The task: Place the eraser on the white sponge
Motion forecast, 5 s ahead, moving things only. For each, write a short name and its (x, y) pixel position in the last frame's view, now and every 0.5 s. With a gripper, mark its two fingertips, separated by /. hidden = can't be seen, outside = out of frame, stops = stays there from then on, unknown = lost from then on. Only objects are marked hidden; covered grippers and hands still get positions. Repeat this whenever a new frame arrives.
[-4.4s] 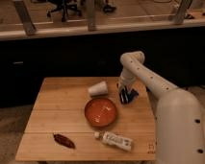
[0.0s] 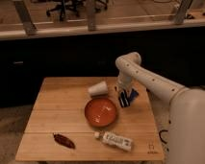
black eraser with white stripes: (124, 99) (124, 99) (125, 99) (127, 98) (129, 97) (131, 96) (134, 97) stops
robot's right gripper: (122, 98)/(121, 98) (123, 98)/(122, 98) (124, 98)/(122, 98) (125, 97)/(124, 97) (128, 96)/(126, 96) (130, 96)/(129, 96) (132, 97)/(131, 96) (134, 98)/(133, 97) (134, 98)/(132, 98) (132, 97)/(130, 97) (131, 97)/(130, 97)

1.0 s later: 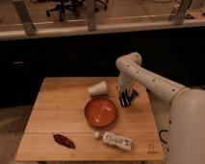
black eraser with white stripes: (125, 99) (127, 98) (129, 97) (131, 96) (134, 97) stops
robot's right gripper: (124, 98)/(122, 98) (125, 97)/(124, 97) (128, 96)/(126, 96) (130, 96)/(129, 96) (132, 97)/(131, 96) (134, 98)/(133, 97) (134, 98)/(132, 98) (132, 97)/(130, 97) (131, 97)/(130, 97) (135, 98)/(125, 97) (140, 97)/(121, 97)

